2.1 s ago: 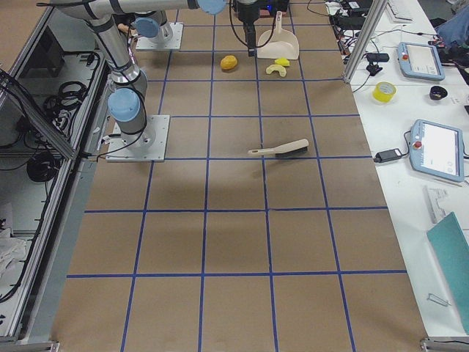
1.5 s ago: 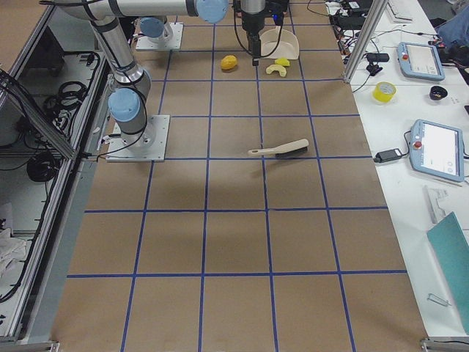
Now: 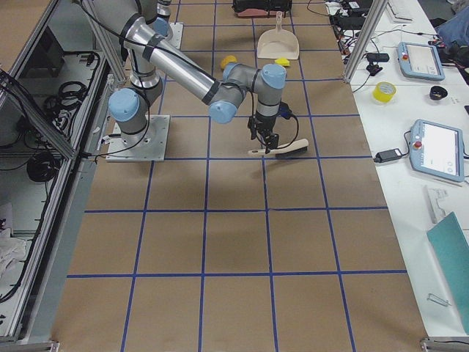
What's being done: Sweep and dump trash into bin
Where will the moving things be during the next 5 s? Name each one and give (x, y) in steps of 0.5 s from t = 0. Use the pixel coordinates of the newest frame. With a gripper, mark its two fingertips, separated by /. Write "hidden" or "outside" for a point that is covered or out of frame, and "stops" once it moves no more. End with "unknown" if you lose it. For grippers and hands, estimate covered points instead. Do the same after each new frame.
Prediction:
beige hand brush with black bristles: (283, 149) (283, 149) (282, 146) (281, 142) (280, 133) (276, 117) (271, 104) (268, 94) (265, 85) (264, 83) (262, 80)
robot's right gripper: (254, 140)/(267, 154) (253, 150)/(265, 162) (252, 152)/(262, 162) (255, 155)/(259, 159) (256, 144)/(259, 148) (250, 118)/(253, 122) (244, 105)/(246, 109) (240, 89)/(241, 92) (238, 83)/(239, 86) (237, 81)/(237, 84) (236, 78)/(237, 81)

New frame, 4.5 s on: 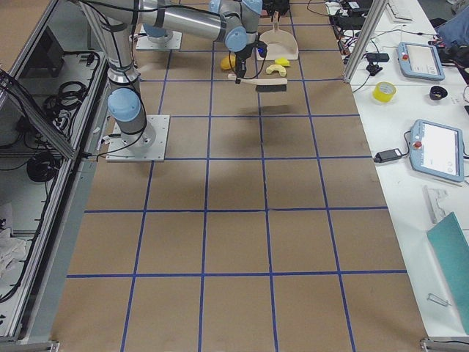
beige hand brush with black bristles: (264, 84) (262, 80) (266, 76) (272, 73) (277, 68) (276, 60) (275, 52) (271, 48) (257, 58) (245, 66) (240, 70)
beige dustpan: (278, 43) (278, 43) (278, 43) (277, 44) (277, 44) (276, 44) (275, 43) (270, 43) (255, 42) (244, 42) (241, 41)
pale curved peel piece: (276, 70) (276, 70) (276, 69) (276, 69) (276, 68) (272, 60) (268, 51) (261, 45) (246, 44) (235, 43) (232, 43)
yellow sponge piece: (282, 62) (282, 62) (282, 62) (282, 62) (282, 61) (280, 53) (278, 46) (272, 41) (259, 41) (248, 42) (245, 41)
robot's left gripper: (277, 23)/(272, 23) (277, 22)/(272, 22) (277, 22)/(272, 22) (277, 23)/(272, 23) (276, 23)/(271, 23) (276, 23)/(271, 23) (276, 23)/(271, 23) (272, 20)/(267, 20) (258, 18)/(253, 17) (245, 20)/(240, 19) (239, 19)/(234, 19)
robot's right gripper: (237, 81)/(237, 84) (236, 78)/(237, 81) (237, 72)/(238, 75) (249, 68)/(249, 71) (253, 65)/(253, 68) (249, 53)/(249, 56) (249, 43)/(249, 46) (251, 45)/(252, 47) (238, 50)/(238, 53) (218, 58)/(217, 61) (213, 62)/(212, 64)

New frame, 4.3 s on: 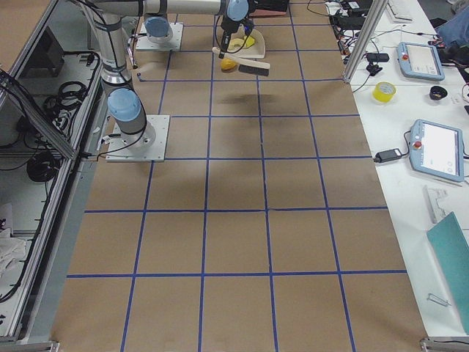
beige hand brush with black bristles: (247, 65) (242, 68) (237, 72) (232, 76) (223, 73) (221, 67) (229, 59) (240, 51) (251, 54) (263, 62) (274, 75)
beige dustpan: (245, 42) (242, 42) (239, 41) (235, 41) (235, 41) (235, 41) (235, 41) (236, 41) (239, 37) (244, 32) (248, 28)
orange potato-shaped lump: (229, 62) (229, 62) (229, 62) (229, 62) (229, 62) (229, 61) (234, 55) (242, 46) hidden hidden hidden
pale curved peel piece: (236, 43) (233, 43) (230, 43) (227, 43) (227, 43) (227, 43) (227, 43) (228, 42) (231, 39) (236, 34) (240, 31)
yellow sponge piece: (249, 42) (246, 42) (243, 41) (240, 41) (240, 41) (240, 41) (240, 40) (240, 39) hidden hidden hidden
robot's left gripper: (248, 19)/(243, 19) (241, 19)/(236, 19) (238, 18)/(233, 18) (238, 18)/(232, 18) (238, 18)/(232, 18) (238, 18)/(232, 18) (238, 18)/(232, 18) (238, 18)/(233, 18) (239, 18)/(234, 18) (240, 18)/(235, 19) (246, 2)/(241, 3)
robot's right gripper: (222, 56)/(221, 58) (214, 61)/(213, 63) (212, 63)/(211, 65) (207, 64)/(206, 67) (198, 61)/(196, 64) (197, 57)/(195, 60) (208, 47)/(207, 50) (218, 41)/(217, 45) (221, 46)/(221, 49) (235, 51)/(235, 54) (247, 69)/(247, 72)

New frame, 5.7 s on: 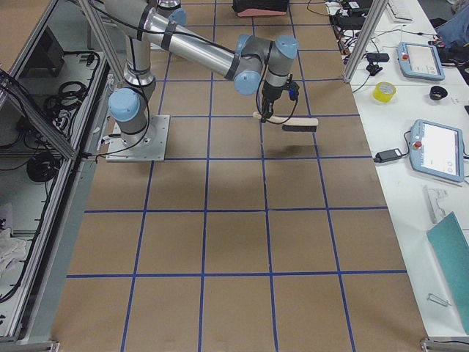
beige hand brush with black bristles: (292, 123) (291, 133) (289, 144) (289, 149) stops
robot's right gripper: (262, 118)/(262, 122) (262, 141)/(263, 145) (259, 148)/(259, 152) (259, 148)/(259, 152) (259, 148)/(259, 152) (259, 146)/(260, 154) (259, 144)/(261, 155) (262, 140)/(264, 153) (267, 120)/(271, 134) (264, 76)/(267, 90) (255, 45)/(258, 58)

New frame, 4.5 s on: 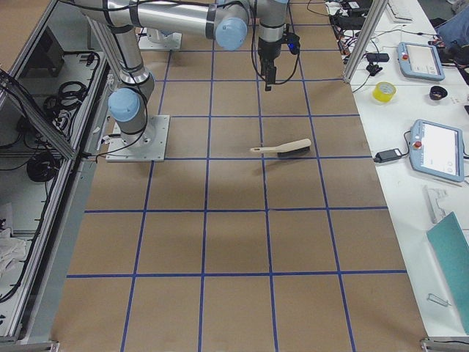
beige dustpan: hidden (283, 19) (281, 26) (279, 38) (278, 42) stops
robot's left gripper: outside outside (280, 13)/(275, 14) (280, 22)/(275, 22) (279, 22)/(274, 22) (282, 20)/(270, 20) (286, 15)/(271, 17) (284, 10)/(270, 15) (280, 4)/(268, 12) outside/(266, 7) outside/(261, 3)
robot's right gripper: (264, 78)/(268, 92) (255, 46)/(258, 59) (252, 37)/(255, 51) stops

